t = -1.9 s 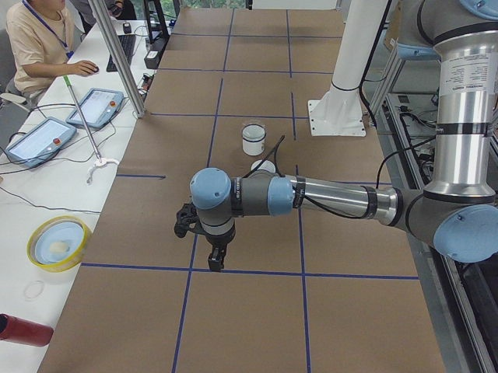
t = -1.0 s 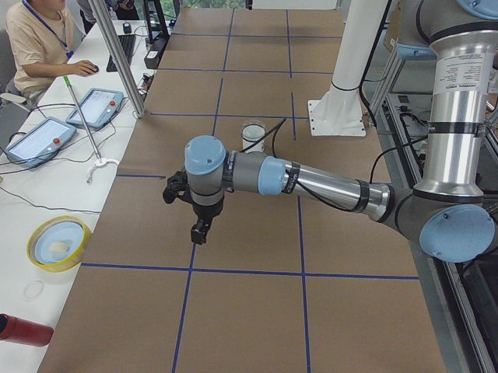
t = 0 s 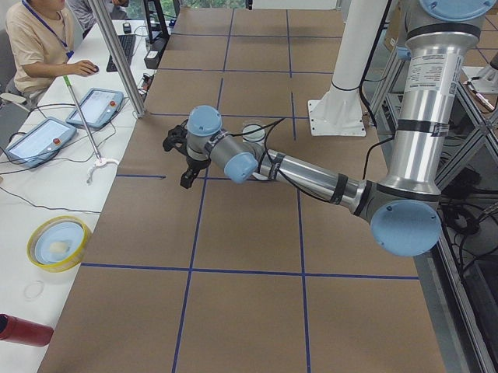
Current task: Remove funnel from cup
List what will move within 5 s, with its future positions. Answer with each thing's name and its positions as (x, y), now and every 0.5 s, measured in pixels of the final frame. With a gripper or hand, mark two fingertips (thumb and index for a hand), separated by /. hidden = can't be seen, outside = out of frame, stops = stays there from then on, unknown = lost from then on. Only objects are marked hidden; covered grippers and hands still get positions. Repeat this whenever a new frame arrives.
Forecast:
clear glass funnel: (254, 129) hidden (254, 129) (254, 129) (254, 129) (254, 125) (248, 123) (224, 128) (200, 132) (186, 136) (184, 139)
hand (person in beige shirt) on the left: (90, 64)/(99, 68) (90, 64)/(99, 68) (90, 64)/(99, 68) (90, 64)/(99, 68) (90, 64)/(99, 68) (91, 64)/(99, 68) (91, 64)/(99, 68) (91, 64)/(99, 68) (90, 64)/(98, 68) (87, 63)/(94, 67) (78, 60)/(84, 64)
robot's left gripper: (189, 186)/(203, 167) (225, 151)/(229, 133) (250, 122)/(249, 107) (253, 123)/(252, 110) (252, 127)/(251, 116) (252, 121)/(252, 120) (252, 109)/(252, 108) (228, 101)/(227, 101) (194, 114)/(194, 114) (177, 131)/(176, 130) (175, 136)/(173, 134)

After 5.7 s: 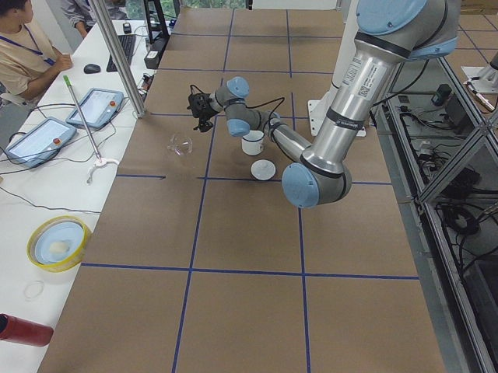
white round lid: (263, 169) (263, 169) (263, 169) (263, 169) (263, 169) (263, 169) (263, 169) (263, 167) (260, 160) (252, 140) (246, 125)
black computer mouse: (92, 68) (92, 68) (92, 68) (92, 68) (92, 68) (92, 68) (92, 68) (90, 67) (88, 64) (87, 60) (86, 58)
hand (person in beige shirt) on the left: (66, 56)/(71, 60) (65, 55)/(70, 59) (59, 57)/(65, 61) (52, 59)/(59, 64) (40, 58)/(46, 62) (27, 55)/(33, 60) (13, 53)/(19, 58) stops
middle hand (person in grey shirt): (87, 33)/(85, 39) (87, 33)/(85, 39) (87, 33)/(85, 39) (87, 33)/(85, 39) (87, 40)/(84, 46) (87, 49)/(82, 54) (86, 57)/(81, 62) (87, 59)/(83, 66) (88, 60)/(85, 68) (88, 56)/(87, 63) (89, 54)/(89, 60)
robot's left gripper: (195, 129)/(189, 110) (217, 131)/(220, 113) (233, 151)/(240, 135) (250, 168)/(256, 153) (258, 169)/(263, 155) (259, 169)/(265, 156) (260, 169)/(265, 158) (261, 167)/(263, 162) (259, 160)/(261, 154) (249, 141)/(251, 136) (243, 121)/(244, 116)

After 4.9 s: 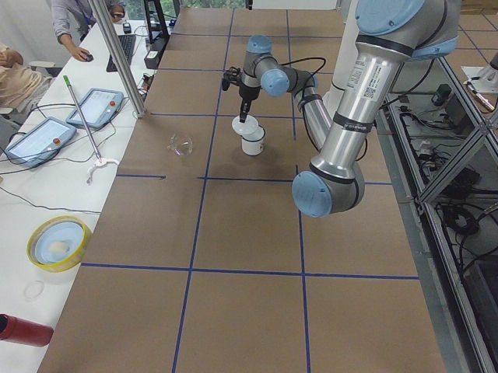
white round lid: (245, 125) (248, 126) (250, 128) (252, 129) stops
robot's left gripper: (243, 124)/(245, 119) (247, 123)/(249, 118) (249, 126)/(250, 121) (250, 127)/(252, 122) (252, 128)/(253, 123) (252, 129)/(253, 124) (251, 130)/(254, 121) (236, 134)/(244, 122) (214, 170)/(226, 154) (208, 235)/(222, 213) (217, 285)/(229, 257)

